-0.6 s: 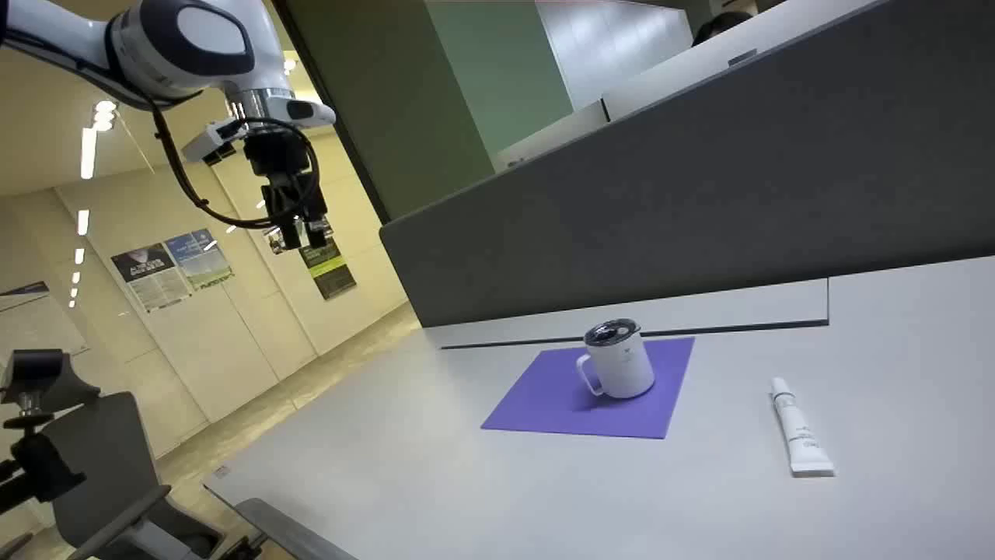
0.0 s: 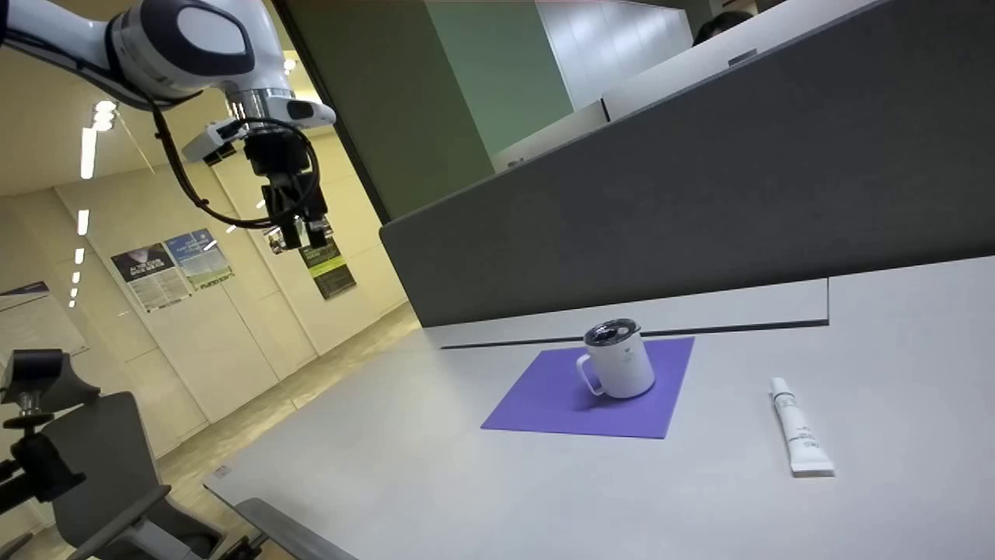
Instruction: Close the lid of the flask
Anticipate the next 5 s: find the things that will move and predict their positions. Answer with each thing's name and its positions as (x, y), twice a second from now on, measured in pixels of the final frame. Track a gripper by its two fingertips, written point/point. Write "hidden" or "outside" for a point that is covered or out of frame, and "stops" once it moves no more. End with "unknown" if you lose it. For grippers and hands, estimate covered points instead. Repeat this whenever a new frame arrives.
gripper: (321, 246)/(297, 248) (333, 240)/(308, 246) (429, 165)/(405, 195) (514, 120)/(505, 135) (509, 142)/(509, 142) (509, 142)/(509, 142) (520, 158)/(520, 158) (557, 223)/(557, 223) (582, 262)/(581, 262) stops

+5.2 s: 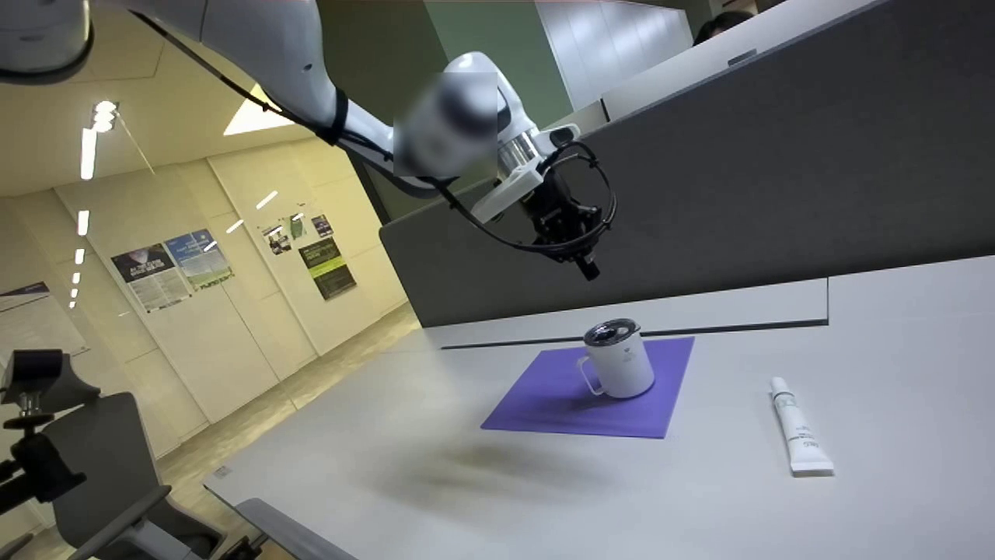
gripper: (596, 276)/(596, 276) (619, 314)/(619, 314) (621, 331)/(621, 331) (620, 331)/(620, 331) (619, 331)/(618, 331) (616, 332)/(615, 332) (611, 333)/(611, 333) (609, 312)/(609, 312) (588, 282)/(587, 282) (593, 273)/(569, 277) (606, 256)/(561, 272)

